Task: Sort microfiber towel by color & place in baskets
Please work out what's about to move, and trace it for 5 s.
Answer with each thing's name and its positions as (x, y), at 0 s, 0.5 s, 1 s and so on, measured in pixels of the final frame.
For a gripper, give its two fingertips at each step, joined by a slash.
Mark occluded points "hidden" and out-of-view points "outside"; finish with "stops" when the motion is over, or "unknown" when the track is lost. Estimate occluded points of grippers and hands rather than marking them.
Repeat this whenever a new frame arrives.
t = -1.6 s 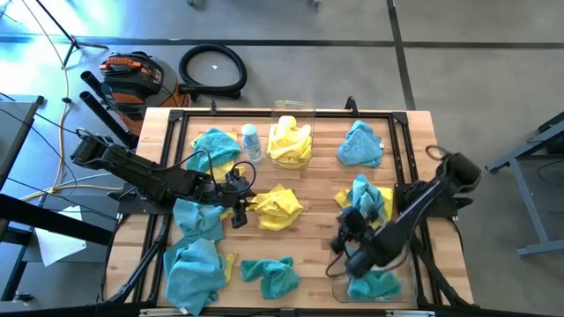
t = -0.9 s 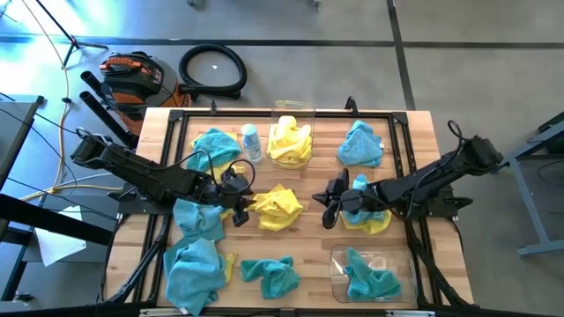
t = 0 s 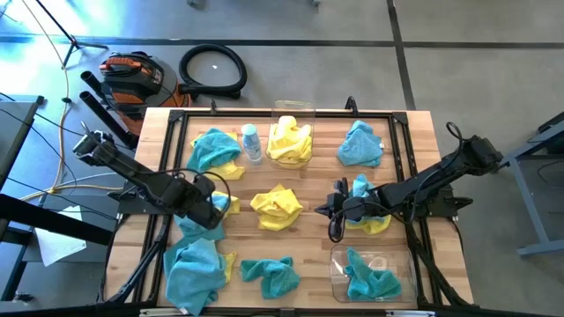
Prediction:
light blue microfiber towel: (199, 218) (199, 218) (205, 217) (245, 206) (289, 197) (302, 195) (313, 204) (341, 226) (363, 248) (361, 262) (358, 267)
robot's left gripper: (202, 204)/(208, 209) (191, 214)/(197, 218) (202, 211)/(202, 211) (241, 190)/(241, 190) (283, 193)/(283, 193) (305, 196)/(305, 196) (306, 193)/(306, 196) (286, 188)/(288, 194) (277, 187)/(280, 192) (279, 194)/(281, 200) (278, 203)/(281, 209)
robot's right gripper: (315, 211)/(315, 211) (319, 213)/(319, 213) (318, 212)/(318, 212) (303, 203)/(304, 197) (297, 210)/(297, 193) (297, 208)/(297, 191) (299, 201)/(299, 198) (327, 212)/(327, 212) (368, 248)/(368, 247) (364, 261)/(364, 261) (358, 272)/(358, 271)

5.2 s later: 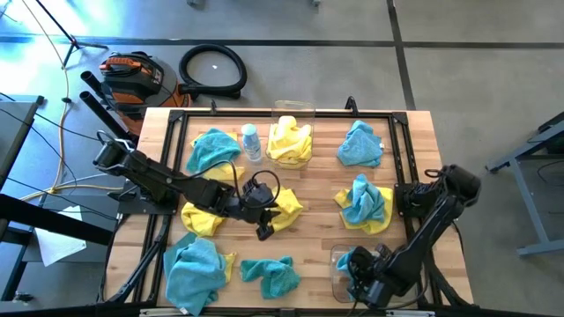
robot's left gripper: (278, 206)/(280, 212) (277, 209)/(279, 215) (277, 209)/(279, 215) (277, 209)/(279, 215) (276, 210)/(278, 215) (277, 209)/(278, 215) (276, 211)/(278, 217) (276, 212)/(278, 218) (276, 212)/(278, 218) (271, 211)/(273, 217) (260, 221)/(262, 227)
robot's right gripper: (358, 272)/(359, 271) (357, 271)/(358, 270) (355, 274)/(360, 267) (364, 272)/(370, 265) (361, 274)/(366, 266) (361, 277)/(367, 269) (369, 273)/(378, 265) (372, 272)/(382, 265) (377, 274)/(386, 266) (381, 274)/(391, 267) (368, 268)/(380, 264)

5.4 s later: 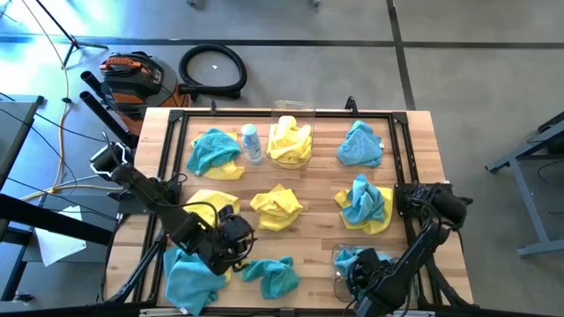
yellow microfiber towel: (277, 208) (277, 208) (277, 208) (277, 208) (277, 208) (277, 208) (277, 208) (280, 198) (286, 181) (295, 112) (289, 114)
robot's left gripper: (255, 231)/(257, 238) (255, 232)/(256, 239) (255, 232)/(257, 239) (240, 235)/(242, 239) (235, 225)/(237, 228) (258, 207)/(262, 215) (277, 193)/(281, 203) (281, 195)/(281, 197) (294, 154)/(294, 154) (289, 73)/(289, 73) (293, 92)/(293, 92)
robot's right gripper: (364, 271)/(375, 267) (359, 259)/(370, 253) (339, 238)/(348, 230) (329, 228)/(338, 220) (333, 222)/(343, 214) stops

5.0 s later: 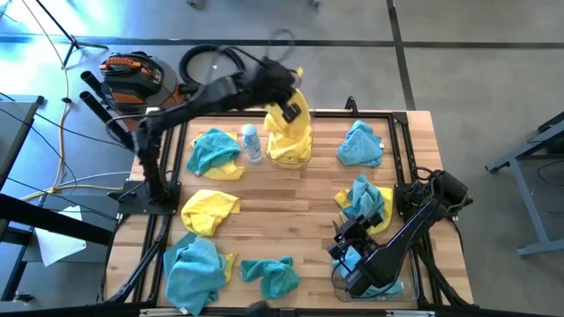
yellow microfiber towel: (289, 114) (290, 125) (290, 134) stops
robot's left gripper: (293, 92)/(293, 92) (303, 122)/(303, 122) (297, 137)/(297, 137) (295, 135)/(297, 141) (299, 121)/(301, 129) (278, 155)/(281, 165) (233, 198)/(237, 208) (204, 167)/(210, 173) (212, 146)/(218, 151) (212, 145)/(217, 150) (214, 156)/(215, 156)

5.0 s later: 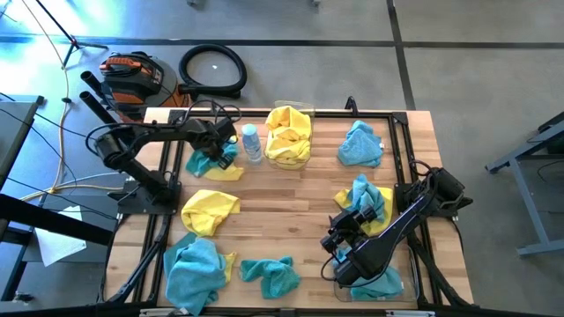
teal microfiber towel: (211, 153) (208, 157) (221, 169) (232, 182) (237, 192) (242, 202) (246, 211) (264, 219) (312, 236) (369, 257) (388, 264)
robot's left gripper: (214, 156)/(215, 156) (206, 155)/(206, 155) (207, 166)/(207, 166) (232, 186)/(232, 186) (252, 207)/(252, 207) (252, 217)/(252, 217) (253, 216)/(253, 216) (255, 215)/(254, 220) (250, 207)/(250, 215) (251, 205)/(251, 213) (251, 202)/(252, 210)
robot's right gripper: (331, 215)/(341, 208) (331, 215)/(341, 208) (328, 213)/(337, 205) (317, 210)/(327, 201) (285, 228)/(289, 216) (257, 224)/(259, 211) (254, 216)/(256, 204) (265, 215)/(266, 213) (318, 238)/(318, 237) (397, 251)/(397, 251) (399, 268)/(399, 268)

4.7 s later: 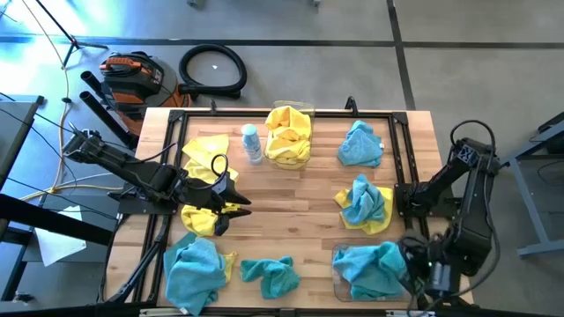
robot's left gripper: (251, 204)/(251, 212) (253, 204)/(254, 212) (259, 213)/(260, 221) (261, 227)/(261, 235) (259, 231)/(259, 240) (259, 228)/(258, 237) (259, 226)/(259, 234) (257, 224)/(257, 232) (256, 212)/(258, 220) (256, 210)/(258, 218) (226, 180)/(231, 186)
robot's right gripper: (411, 270)/(411, 270) (405, 270)/(405, 270) (400, 283)/(400, 283) (397, 283)/(397, 283) (399, 283)/(404, 277) (377, 276)/(382, 268) (332, 253)/(334, 245) (311, 222)/(312, 216) (319, 209)/(321, 204) stops

